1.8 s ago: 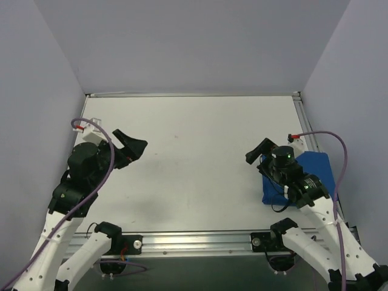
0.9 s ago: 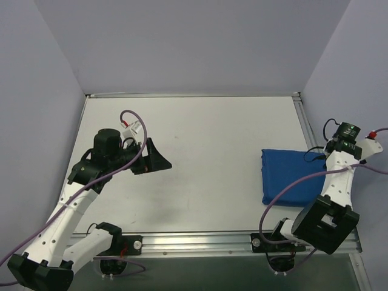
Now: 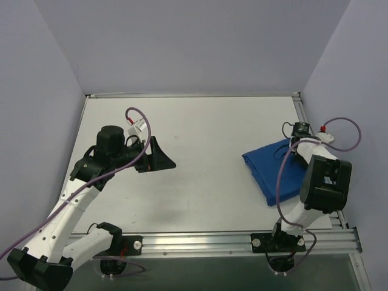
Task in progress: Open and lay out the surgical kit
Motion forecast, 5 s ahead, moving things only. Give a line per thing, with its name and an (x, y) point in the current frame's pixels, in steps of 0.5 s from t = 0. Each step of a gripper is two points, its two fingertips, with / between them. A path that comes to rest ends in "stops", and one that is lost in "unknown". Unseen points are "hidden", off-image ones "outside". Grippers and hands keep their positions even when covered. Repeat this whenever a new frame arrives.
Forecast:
blue cloth surgical wrap: (281, 170) (261, 162) (241, 155) (239, 155) (239, 155) (231, 152) (222, 150) stops
robot's left gripper: (163, 165)/(176, 163) (161, 166)/(174, 163) (172, 164)/(178, 161) (194, 156)/(194, 156) (205, 154)/(205, 154) (205, 150)/(205, 150) (196, 150)/(196, 150) (176, 143)/(187, 140) (164, 139)/(180, 136) stops
robot's right gripper: (304, 164)/(304, 164) (237, 133)/(239, 134) (278, 127)/(282, 129) (276, 144)/(276, 144) (277, 147)/(277, 147) (258, 152)/(258, 152) (247, 156)/(247, 156) (261, 141)/(270, 146) (237, 137)/(245, 142) (240, 142)/(250, 146) (239, 146)/(239, 146)

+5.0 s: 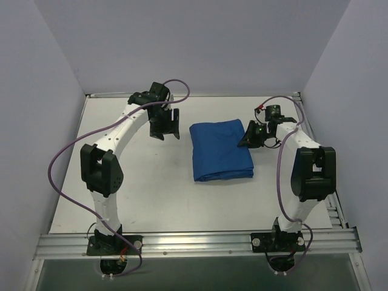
blue cloth surgical wrap: (222, 150) (210, 151) (198, 153) (191, 155) stops
robot's left gripper: (164, 139)/(180, 137) (145, 137)/(159, 135) (119, 137)/(135, 132) (121, 145)/(136, 140) (110, 155)/(121, 149) (115, 164)/(127, 153) (124, 165)/(135, 155) (133, 165)/(143, 157) (128, 165)/(139, 158) (136, 161)/(137, 161) (136, 161)/(136, 161)
robot's right gripper: (239, 146)/(239, 146) (195, 129)/(197, 129) (153, 146)/(164, 145) (165, 141)/(178, 138) (151, 169)/(162, 161) (143, 174)/(154, 164) (146, 179)/(156, 168) (146, 180)/(156, 169) (153, 172)/(164, 163) (150, 176)/(161, 167) (142, 179)/(152, 168)

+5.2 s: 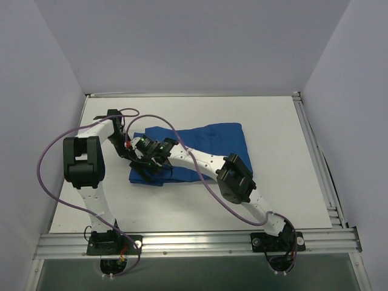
blue cloth surgical wrap: (191, 155) (191, 155) (191, 154) (189, 153) (182, 153) (179, 155) stops
robot's left gripper: (136, 161)/(136, 161) (136, 161)/(136, 161) (136, 161)/(136, 161) (133, 161)/(133, 161) (127, 162)/(127, 162) (121, 165)/(125, 161) (117, 140)/(126, 132) (129, 131)/(138, 121) (128, 139)/(138, 129) (129, 138)/(139, 129) (141, 137)/(146, 134)
robot's right gripper: (145, 181)/(154, 170) (147, 175)/(153, 169) (153, 169)/(153, 168) (168, 134)/(169, 134) (171, 133)/(171, 133) (167, 134)/(167, 134) (164, 138)/(164, 138) (153, 150)/(163, 145) (147, 147)/(162, 140) (149, 144)/(163, 136) (152, 142)/(166, 135)

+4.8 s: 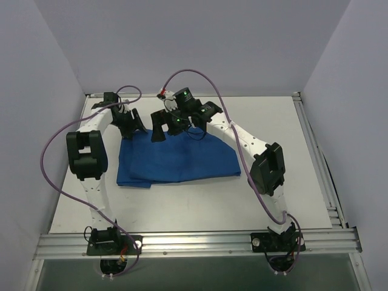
robot's left gripper: (138, 138)/(148, 132) (152, 134)/(152, 134) (165, 123)/(165, 123) (169, 125)/(170, 125) (153, 127)/(159, 121) (142, 125)/(154, 119) (150, 120)/(160, 116) (161, 124)/(161, 124) (173, 117)/(173, 117) (175, 120)/(175, 120) (177, 123)/(179, 120)
robot's right gripper: (151, 141)/(166, 134) (153, 142)/(168, 135) (153, 150)/(170, 144) (155, 138)/(173, 134) (162, 139)/(182, 136) (171, 131)/(190, 128) (171, 134)/(189, 131) (169, 134)/(188, 131) (164, 133)/(182, 130) (160, 131)/(178, 128) (175, 131)/(175, 131)

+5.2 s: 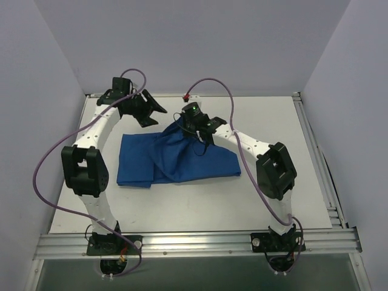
blue cloth surgical wrap: (179, 153) (194, 148) (208, 152) (208, 152) (213, 152) (219, 154) (216, 155) stops
robot's left gripper: (158, 122)/(166, 111) (126, 146)/(138, 137) (116, 162)/(130, 154) (117, 167)/(128, 160) (127, 162)/(128, 162) (119, 163)/(120, 163) (106, 164)/(106, 164) (98, 160)/(109, 155) (122, 138)/(135, 136) (125, 144)/(138, 143) (126, 147)/(138, 146)
robot's right gripper: (184, 130)/(184, 130) (265, 109)/(266, 109) (290, 109)/(311, 116) (249, 118)/(263, 124) (301, 143)/(301, 143) (282, 134)/(284, 134) (262, 148)/(265, 149) stops

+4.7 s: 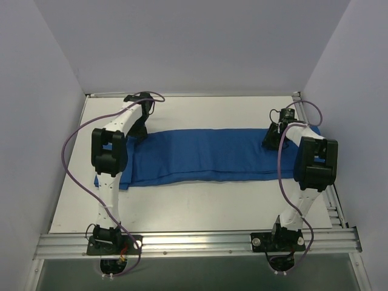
blue cloth surgical wrap: (213, 156) (213, 156) (213, 156) (198, 156) (192, 156) (192, 157) (193, 155) (194, 151) (197, 147) stops
robot's left gripper: (125, 144)/(137, 144) (128, 148)/(136, 147) (126, 145)/(126, 145) (66, 141)/(75, 138) (85, 123)/(95, 118) (121, 148)/(121, 148) (121, 148)/(121, 148) (124, 143)/(124, 143) (129, 137)/(129, 137) stops
robot's right gripper: (262, 146)/(266, 148) (262, 146)/(266, 148) (264, 147)/(266, 148) (261, 145)/(263, 146) (257, 144)/(258, 145) (266, 145)/(267, 146) (270, 145)/(271, 146) (271, 143)/(272, 144) (272, 138)/(273, 138) stops

